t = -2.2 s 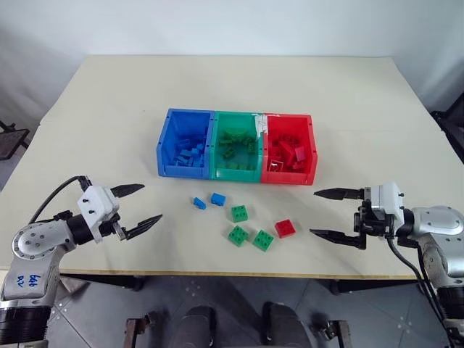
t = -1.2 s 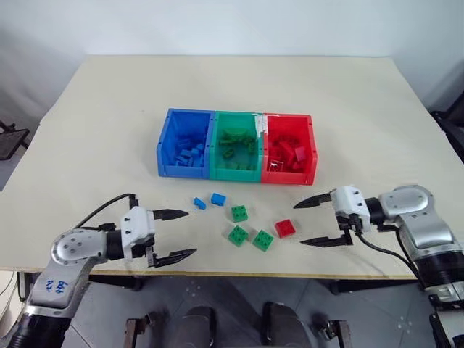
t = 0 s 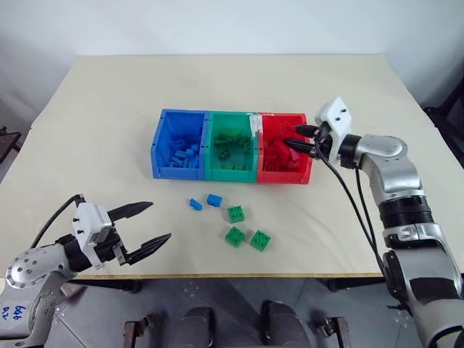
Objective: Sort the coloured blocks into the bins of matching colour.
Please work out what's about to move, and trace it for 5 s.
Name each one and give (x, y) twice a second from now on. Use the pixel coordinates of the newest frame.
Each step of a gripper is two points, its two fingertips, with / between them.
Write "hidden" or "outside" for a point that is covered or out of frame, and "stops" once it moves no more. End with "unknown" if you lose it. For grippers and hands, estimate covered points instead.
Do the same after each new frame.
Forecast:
red block: (287, 131) (277, 138) (276, 138) (275, 138) (273, 137) (271, 137) hidden (272, 137) (271, 137) (272, 137) (267, 136)
green block: (260, 241) (265, 242) (265, 241) (264, 241) (260, 222) (244, 178) (227, 154) (226, 157) (225, 157) (226, 157) (221, 157)
green block: (236, 214) (240, 214) (240, 214) (240, 214) (238, 214) (236, 215) (238, 215) (237, 215) (236, 215) (238, 214) (231, 182)
left gripper: (154, 203)/(172, 233) (178, 199)/(192, 234) (185, 203)/(194, 239) (180, 210)/(188, 247) (176, 211)/(186, 247) (161, 205)/(179, 237) (158, 199)/(178, 229) (183, 191)/(195, 225) (182, 195)/(194, 229) (171, 202)/(186, 236) (158, 194)/(177, 225)
right gripper: (294, 128)/(283, 141) (317, 148)/(302, 176) (300, 199)/(295, 231) (272, 226)/(270, 255) (263, 213)/(257, 232) (252, 168)/(242, 185) (266, 153)/(255, 179) (300, 184)/(295, 217) (267, 191)/(266, 224) (231, 198)/(232, 223) (230, 173)/(225, 190)

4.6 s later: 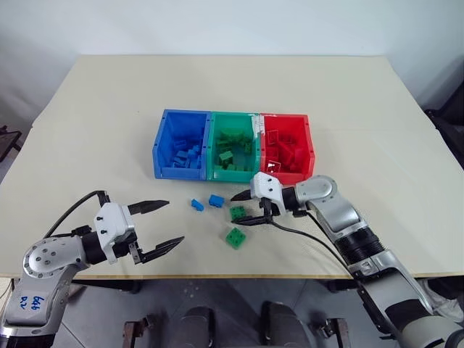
green block: (225, 157) (220, 157) (219, 158) (222, 158) (220, 157) (219, 157) (219, 157) (215, 158) (215, 158) (219, 159) (224, 158)
green block: (238, 214) (230, 174) (234, 159) (238, 157) (235, 157) (234, 157) (234, 157) (231, 157) (231, 158) (234, 158) (240, 157)
green block: (236, 238) (231, 238) (232, 240) (236, 239) (234, 238) (232, 227) (231, 214) (227, 165) (227, 147) (231, 143) (237, 143)
left gripper: (170, 202)/(185, 236) (155, 191)/(175, 223) (152, 191)/(172, 221) (189, 193)/(203, 225) (185, 205)/(195, 239) (175, 207)/(186, 241) (166, 205)/(180, 240) (150, 206)/(169, 236) (146, 199)/(165, 227) (171, 192)/(183, 221) (213, 189)/(215, 219)
right gripper: (230, 200)/(231, 222) (231, 167)/(224, 182) (235, 126)/(220, 153) (297, 179)/(290, 212) (267, 209)/(271, 248) (247, 209)/(251, 239) (237, 203)/(236, 223) (234, 144)/(224, 162) (260, 160)/(251, 190) (289, 190)/(282, 226) (309, 199)/(298, 235)

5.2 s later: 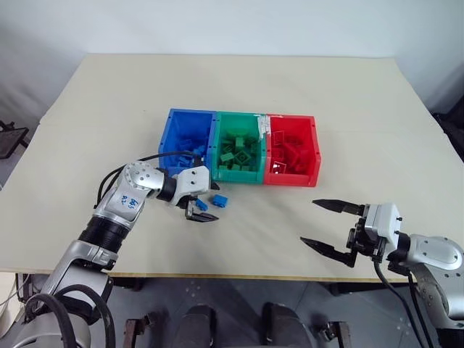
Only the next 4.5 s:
larger blue block: (220, 201) (220, 202) (225, 175) (182, 138) (182, 153) (188, 154) (187, 154) (186, 154) (187, 153) (182, 154)
small narrow blue block: (202, 205) (202, 205) (200, 205) (198, 205) (196, 206) (202, 204) (202, 205) (202, 206) (191, 122) (188, 156)
left gripper: (220, 189)/(220, 218) (228, 196)/(227, 214) (228, 168)/(232, 182) (176, 128)/(192, 139) (157, 148)/(176, 169) (131, 178)/(146, 210) (163, 189)/(170, 210) (194, 199)/(195, 210) (186, 123)/(193, 130) (168, 129)/(189, 145)
right gripper: (312, 202)/(299, 237) (308, 201)/(296, 236) (307, 193)/(293, 228) (299, 159)/(282, 195) (290, 172)/(278, 209) (285, 196)/(281, 234) (288, 195)/(282, 233) (292, 194)/(283, 232) (296, 174)/(278, 210) (296, 166)/(281, 201)

